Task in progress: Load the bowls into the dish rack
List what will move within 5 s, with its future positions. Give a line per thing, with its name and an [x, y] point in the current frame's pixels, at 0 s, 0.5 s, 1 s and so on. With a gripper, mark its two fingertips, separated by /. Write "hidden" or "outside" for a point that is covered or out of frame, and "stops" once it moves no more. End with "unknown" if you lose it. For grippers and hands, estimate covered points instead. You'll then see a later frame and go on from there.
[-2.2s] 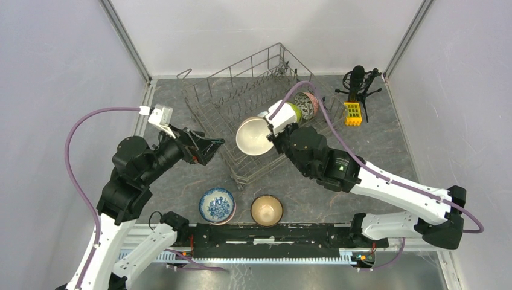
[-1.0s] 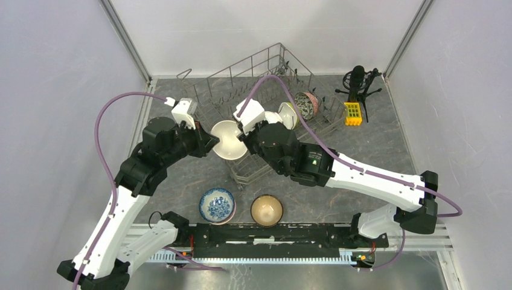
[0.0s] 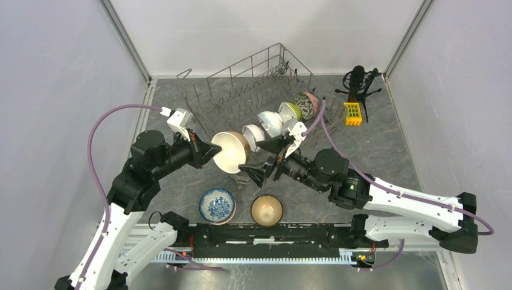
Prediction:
robot's left gripper: [220, 147]/[220, 147] [224, 150]/[224, 150] [225, 151]/[225, 151] [225, 150]/[225, 150] [224, 149]/[224, 149] [223, 148]/[224, 148] [221, 145]/[228, 149] [220, 145]/[230, 149] [228, 145]/[230, 145] [229, 147]/[229, 147] [228, 151]/[228, 151]
robot's right gripper: [240, 164]/[256, 143] [240, 169]/[251, 151] [238, 168]/[247, 152] [237, 167]/[246, 152] [235, 165]/[245, 149] [235, 163]/[244, 149] [236, 164]/[245, 151] [237, 156]/[247, 145] [239, 145]/[249, 137] [239, 147]/[249, 137] [238, 155]/[248, 142]

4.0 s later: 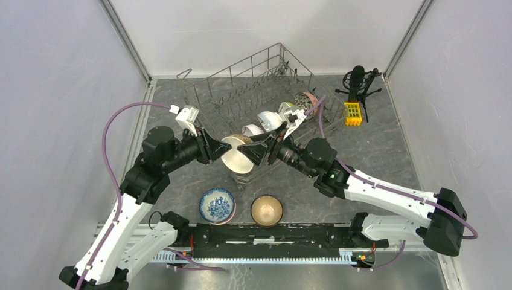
cream bowl with tan floral exterior: [237, 154] [236, 155] [236, 156] [235, 158] [235, 155] [235, 148] [233, 147] [230, 146] [230, 146] [230, 146] [231, 132]
robot's left gripper: [227, 144]/[231, 145] [229, 146]/[229, 146] [228, 151]/[228, 151] [226, 153]/[226, 153] [224, 153]/[224, 153] [223, 142]/[223, 142] [221, 141]/[221, 141] [219, 140]/[219, 140] [218, 140]/[218, 140] [211, 133]/[224, 138] [199, 129]/[220, 134]
robot's right gripper: [238, 147]/[248, 139] [239, 146]/[249, 137] [238, 154]/[248, 142] [238, 162]/[247, 147] [236, 163]/[244, 149] [237, 170]/[244, 159] [236, 159]/[243, 145] [231, 153]/[238, 141] [231, 150]/[238, 140] [231, 150]/[238, 140] [234, 136]/[243, 128]

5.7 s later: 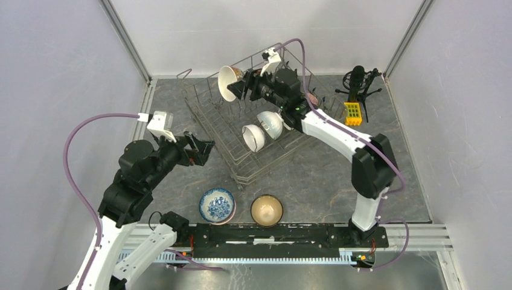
cream bowl with tan floral exterior: [231, 83] [231, 85] [230, 87] [228, 90] [226, 95] [226, 97] [226, 98] [226, 99] [226, 106] stops
robot's right gripper: [230, 86]/[242, 82] [225, 86]/[238, 81] [228, 90]/[241, 82] [226, 96]/[238, 87] [224, 102]/[235, 90] [223, 103]/[234, 90] [222, 102]/[234, 90] [220, 103]/[233, 91] [213, 107]/[226, 94] [215, 111]/[227, 99] [216, 111]/[230, 97]

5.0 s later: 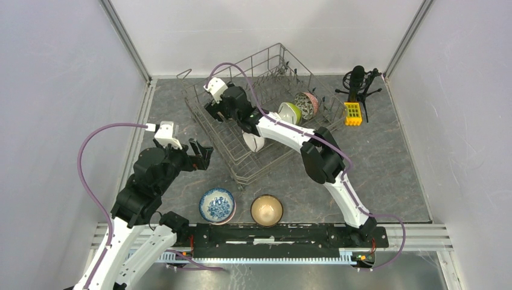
robot's left gripper: [188, 146]/[211, 147] [189, 146]/[211, 147] [189, 146]/[212, 147] [189, 146]/[212, 147] [190, 146]/[212, 147] [190, 146]/[213, 148] [192, 149]/[214, 152] [200, 160]/[220, 164] [206, 173]/[225, 179] [214, 186]/[229, 192] [217, 193]/[231, 196]
robot's right gripper: [216, 110]/[230, 96] [219, 113]/[233, 98] [223, 111]/[239, 97] [223, 109]/[240, 96] [225, 98]/[244, 84] [258, 119]/[276, 105] [277, 164]/[288, 153] [286, 207]/[294, 200] [277, 210]/[286, 203] [275, 207]/[283, 202] [279, 205]/[279, 205]

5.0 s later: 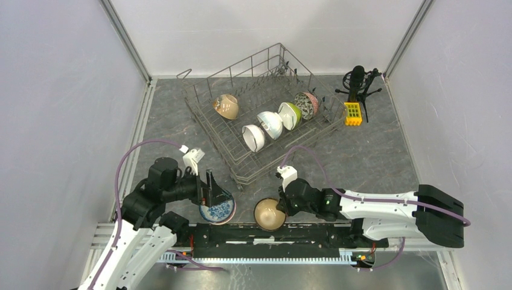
tan bowl with dark patterned rim: [270, 214] [274, 210] [277, 207] [282, 199] [284, 198] [283, 198] [276, 201] [274, 198] [276, 190] [275, 185] [271, 182]
robot's left gripper: [217, 192]/[231, 196] [231, 201]/[244, 207] [246, 198]/[264, 205] [255, 196]/[271, 201] [269, 196]/[272, 197] [269, 197]/[272, 198] [266, 197]/[268, 197] [266, 195]/[268, 195] [270, 185]/[271, 185] [267, 178]/[268, 179] [263, 174]/[264, 174]
robot's right gripper: [278, 205]/[278, 205] [282, 201]/[282, 201] [286, 197]/[286, 197] [290, 189]/[290, 189] [293, 187]/[293, 187] [288, 185]/[296, 179] [285, 188]/[299, 176] [285, 194]/[296, 179] [285, 197]/[291, 180] [280, 197]/[285, 181] [275, 193]/[280, 179]

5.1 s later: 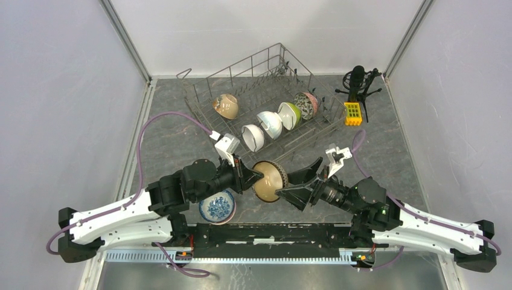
tan bowl with dark patterned rim: [270, 181] [267, 178] [266, 176] [266, 175] [267, 173] [267, 160] [263, 134] [256, 111] [248, 91] [245, 84] [244, 85]
robot's left gripper: [261, 172]/[262, 173] [257, 170]/[259, 170] [256, 168]/[258, 168] [256, 167]/[258, 168] [249, 161]/[264, 167] [236, 149]/[258, 157] [212, 146]/[233, 153] [207, 146]/[231, 155] [206, 148]/[230, 160] [189, 148]/[214, 155] [180, 147]/[205, 153]
robot's right gripper: [275, 191]/[280, 177] [271, 185]/[277, 173] [271, 180]/[276, 171] [271, 179]/[276, 170] [272, 177]/[279, 169] [270, 164]/[280, 156] [265, 133]/[278, 127] [254, 109]/[268, 102] [245, 90]/[259, 82] [241, 87]/[254, 77] [240, 90]/[252, 80]

